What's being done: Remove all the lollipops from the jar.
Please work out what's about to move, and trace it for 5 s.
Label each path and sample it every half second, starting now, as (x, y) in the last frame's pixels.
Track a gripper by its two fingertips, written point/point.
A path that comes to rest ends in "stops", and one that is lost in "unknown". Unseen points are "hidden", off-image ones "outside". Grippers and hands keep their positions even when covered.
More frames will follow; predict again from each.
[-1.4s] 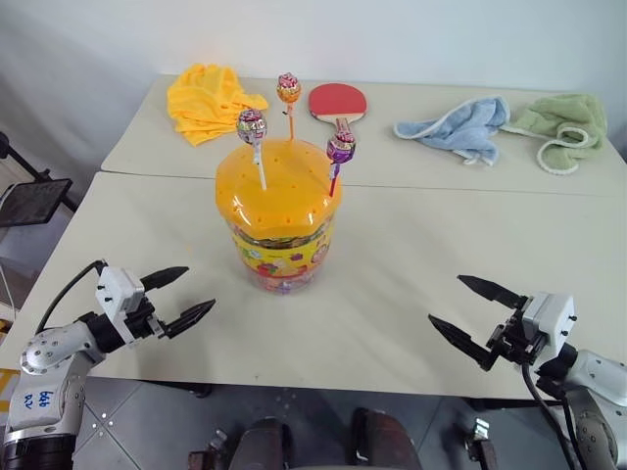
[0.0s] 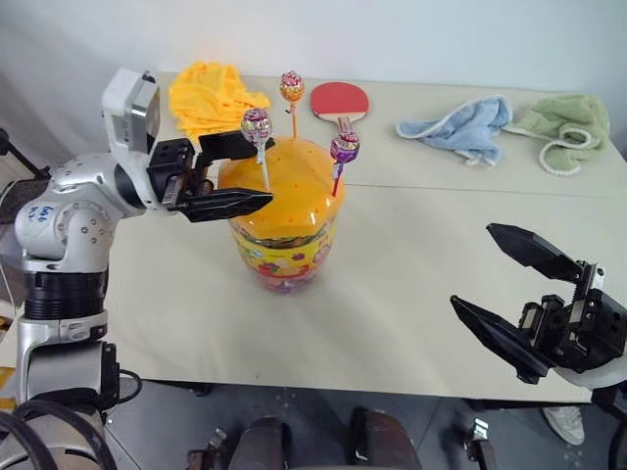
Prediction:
pink lollipop with white stick: (259, 143) (258, 124) (160, 47) (133, 221) (149, 291) (148, 294) (141, 292) (137, 290) (133, 293) stops
purple lollipop with red stick: (343, 159) (342, 157) (335, 157) (344, 156) (340, 156) (341, 149) (344, 138) (413, 65) (452, 153) (491, 242) (508, 267)
orange lollipop with orange stick: (292, 99) (296, 98) (287, 99) (293, 96) (288, 97) (283, 97) (279, 98) (280, 97) (271, 98) stops
left gripper: (275, 142)/(273, 197) (277, 141)/(277, 162) (189, 70)/(192, 75) (142, 234)/(146, 237) (125, 262)/(141, 275) (134, 222)/(150, 245) (149, 178)/(160, 211) (167, 145)/(172, 189) (171, 176)/(177, 221) (175, 208)/(182, 254) (132, 179)/(143, 206)
right gripper: (486, 226)/(451, 298) (475, 207)/(436, 282) (466, 190)/(430, 266) (435, 220)/(411, 279) (415, 185)/(395, 242) (386, 165)/(370, 205) (353, 153)/(343, 173) (384, 78)/(378, 84) (430, 132)/(417, 149) (476, 186)/(456, 213) (338, 109)/(313, 135)

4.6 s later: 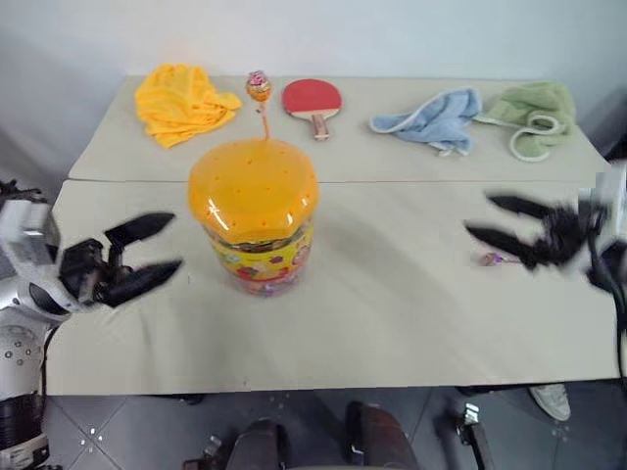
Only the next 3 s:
purple lollipop with red stick: (499, 259) (507, 266) (501, 262) (501, 263) (507, 265) (506, 263) (510, 266)
orange lollipop with orange stick: (260, 99) (264, 98) (255, 98) (322, 124) (489, 193) (532, 292) (536, 303)
left gripper: (175, 214)/(183, 260) (137, 179)/(147, 206) (147, 171)/(156, 199) (157, 177)/(163, 212) (191, 229)/(193, 281) (203, 256)/(202, 309) (170, 252)/(187, 293)
right gripper: (485, 197)/(463, 226) (318, 108)/(293, 131) (255, 105)/(235, 119) (314, 134)/(310, 140) (479, 200)/(476, 204) (529, 300)/(525, 304) (524, 236)/(502, 269)

